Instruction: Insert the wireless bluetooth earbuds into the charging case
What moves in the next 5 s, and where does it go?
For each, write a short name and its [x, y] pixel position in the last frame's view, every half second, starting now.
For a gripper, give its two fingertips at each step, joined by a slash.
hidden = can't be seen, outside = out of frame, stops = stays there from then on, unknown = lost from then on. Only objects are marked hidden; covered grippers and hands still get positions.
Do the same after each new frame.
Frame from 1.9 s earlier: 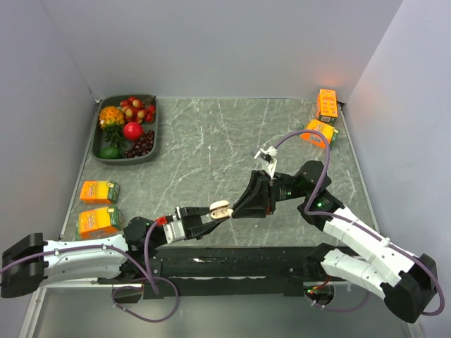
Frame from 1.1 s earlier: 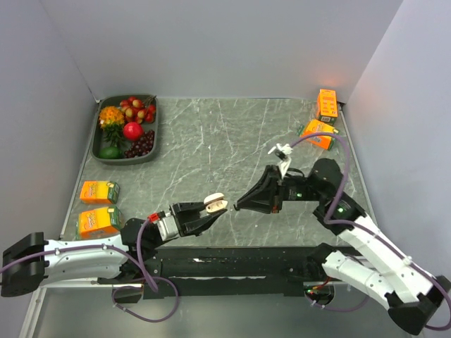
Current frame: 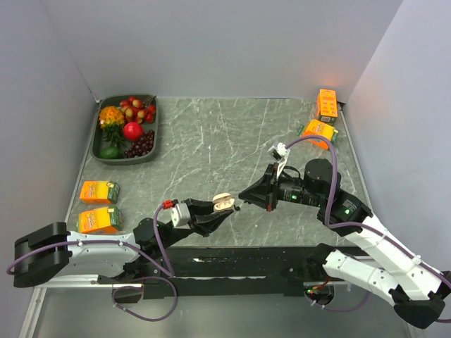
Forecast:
beige charging case: [223, 202] [217, 197] stops
robot's right gripper: [239, 194]/[239, 194] [233, 202]/[233, 202] [229, 199]/[229, 199] [223, 200]/[223, 200] [226, 194]/[226, 194] [222, 190]/[222, 190] [220, 195]/[220, 195] [224, 192]/[224, 192] [222, 194]/[222, 194] [223, 193]/[223, 193] [219, 199]/[219, 199]

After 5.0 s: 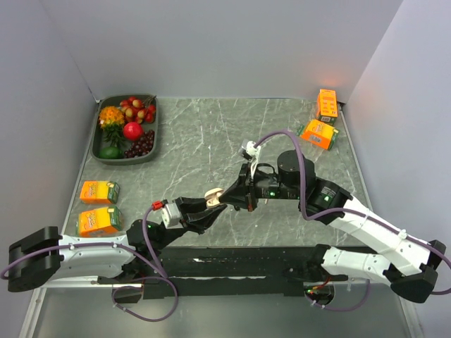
robot's right gripper: [219, 199]/[219, 199] [223, 193]/[223, 193] [220, 192]/[220, 192] [222, 188]/[222, 188] [220, 193]/[220, 193] [222, 194]/[222, 194] [220, 199]/[220, 199] [219, 201]/[219, 201] [222, 195]/[222, 195] stops

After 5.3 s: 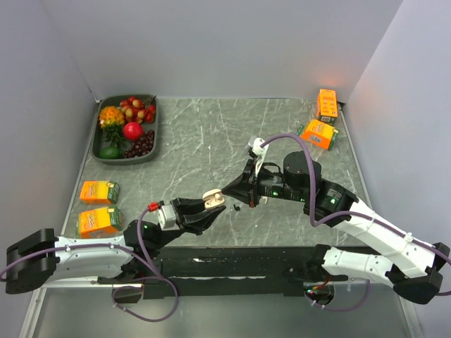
robot's right gripper: [222, 190]/[222, 190] [220, 191]/[220, 191] [220, 191]/[220, 191] [223, 190]/[224, 188] [222, 191]/[222, 191] [217, 197]/[217, 197] [223, 192]/[223, 192] [219, 197]/[219, 197] [219, 200]/[219, 200] [217, 203]/[217, 203] [227, 198]/[229, 194]

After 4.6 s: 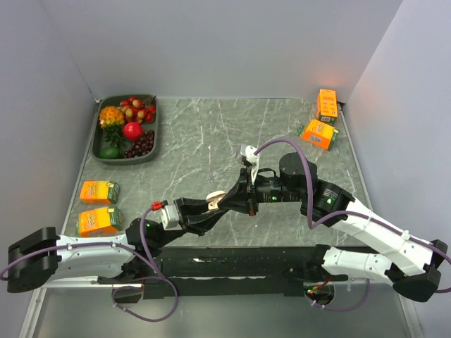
beige charging case: [217, 201] [217, 201] [211, 202] [208, 204] [208, 204] [209, 206] stops
beige earbud: hidden [221, 201] [216, 202] [213, 204] stops
robot's left gripper: [226, 201]/[229, 208] [225, 201]/[228, 208] [216, 202]/[219, 209] [216, 203]/[220, 210] [216, 205]/[220, 212] stops
robot's right gripper: [217, 204]/[217, 204] [234, 188]/[238, 181] [252, 188]/[260, 187] [258, 197]/[268, 198] [263, 195]/[271, 196] [262, 194]/[269, 195] [262, 197]/[268, 197] [264, 198]/[264, 198] [264, 197]/[264, 197] [260, 197]/[267, 198] [259, 199]/[266, 200]

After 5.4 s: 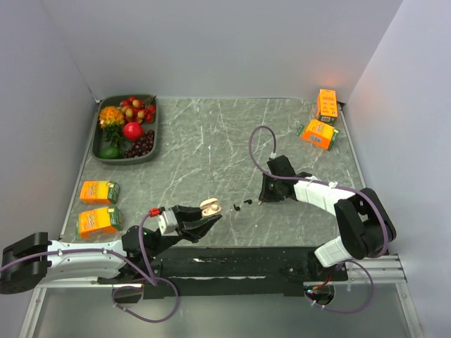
beige charging case: [211, 207] [210, 207] [212, 206] [216, 203] [219, 198] [221, 197] [223, 198] [222, 202] [223, 204] [223, 201] [223, 199]
beige earbud: [214, 207] [214, 207] [215, 206] [220, 203] [223, 198] [225, 196] hidden hidden hidden hidden hidden
beige earbud: [261, 201] [262, 197] [259, 188] [251, 175] [241, 184] [224, 199] [219, 199] stops
robot's left gripper: [218, 208]/[221, 215] [218, 208]/[221, 215] [217, 207]/[221, 213] [220, 204]/[224, 210] [225, 196]/[229, 202] [227, 197]/[231, 203] [229, 198]/[232, 205] [229, 202]/[232, 209] [230, 205]/[233, 212] [229, 199]/[232, 206] [230, 199]/[233, 206]
robot's right gripper: [261, 199]/[264, 199] [262, 198]/[264, 198] [259, 180]/[262, 180] [252, 170]/[255, 169] [243, 184]/[245, 181] [222, 199]/[224, 195] stops

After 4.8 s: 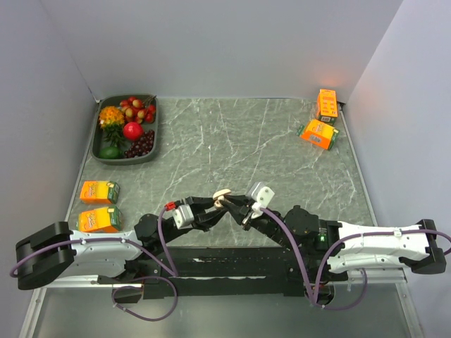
robot's right gripper: [220, 199]/[223, 196] [218, 200]/[220, 197] [216, 200]/[219, 196] [216, 201]/[219, 196] [217, 205]/[224, 195] [222, 194]/[225, 190] [214, 196]/[216, 194] [213, 196]/[215, 194] [213, 200]/[219, 191] [210, 192]/[218, 182] [211, 200]/[219, 190]

